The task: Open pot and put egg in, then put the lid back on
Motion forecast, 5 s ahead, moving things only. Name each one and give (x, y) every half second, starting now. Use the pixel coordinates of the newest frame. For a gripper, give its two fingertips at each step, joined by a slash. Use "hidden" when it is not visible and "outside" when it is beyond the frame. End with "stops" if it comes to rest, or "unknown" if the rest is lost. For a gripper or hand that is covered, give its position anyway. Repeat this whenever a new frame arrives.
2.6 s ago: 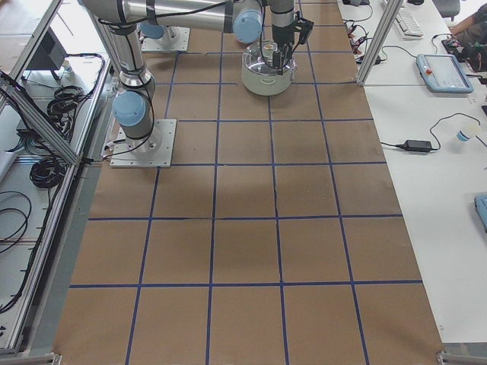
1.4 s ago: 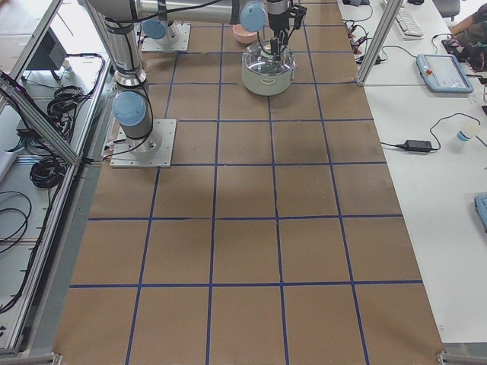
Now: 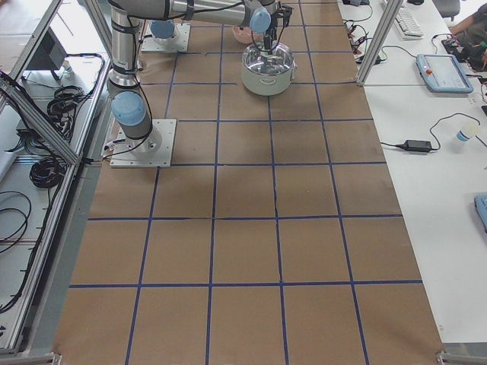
glass pot lid: (269, 57) (269, 57) (269, 57) (271, 58) (274, 60) (276, 62) (278, 72) (278, 75) stops
robot's right gripper: (275, 41)/(271, 54) (273, 44)/(271, 55) (272, 47)/(271, 54) (274, 45)/(273, 52) (278, 45)/(276, 53) (281, 50)/(279, 58) (282, 59)/(281, 68) stops

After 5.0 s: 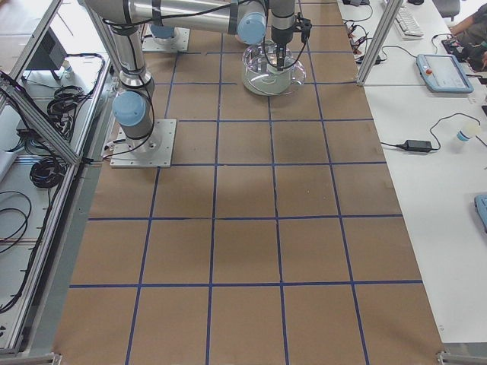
robot's left gripper: (245, 30)/(239, 36) (246, 30)/(239, 36) (250, 31)/(244, 37) (250, 31)/(244, 37) (249, 33)/(243, 38) (249, 34)/(243, 40) (248, 35)/(243, 40) (248, 36)/(244, 40) (250, 33)/(246, 37) (255, 20)/(252, 25) (262, 28)/(261, 33)

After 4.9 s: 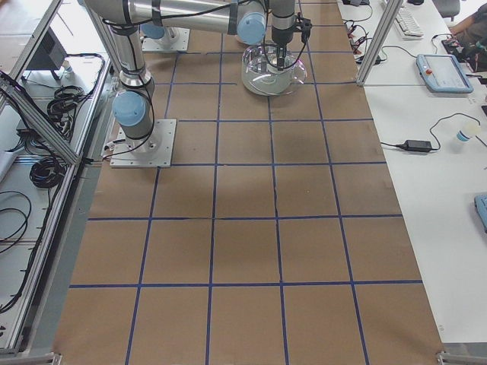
glass pot lid: (278, 76) (278, 76) (278, 76) (278, 76) (276, 70) (274, 64) (272, 59) (270, 56) stops
robot's left gripper: (260, 23)/(259, 28) (267, 50)/(265, 55) (268, 61)/(266, 67) (271, 49)/(266, 59) (263, 17)/(259, 27) outside outside stops
robot's right gripper: (282, 61)/(281, 70) (282, 61)/(281, 70) (282, 61)/(281, 69) (282, 61)/(281, 70) (280, 58)/(279, 67) (277, 51)/(275, 59) (275, 47)/(274, 54) (274, 46)/(272, 53) stops

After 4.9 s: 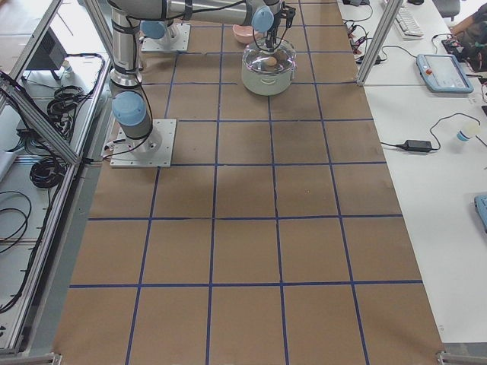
robot's right gripper: (274, 44)/(272, 51) (273, 45)/(271, 52) (273, 45)/(271, 53) (273, 46)/(271, 53) (273, 46)/(271, 53) (273, 46)/(271, 53) (273, 46)/(271, 54) (275, 43)/(271, 54) (287, 41)/(286, 54) (295, 55)/(295, 71) (292, 58)/(292, 75)

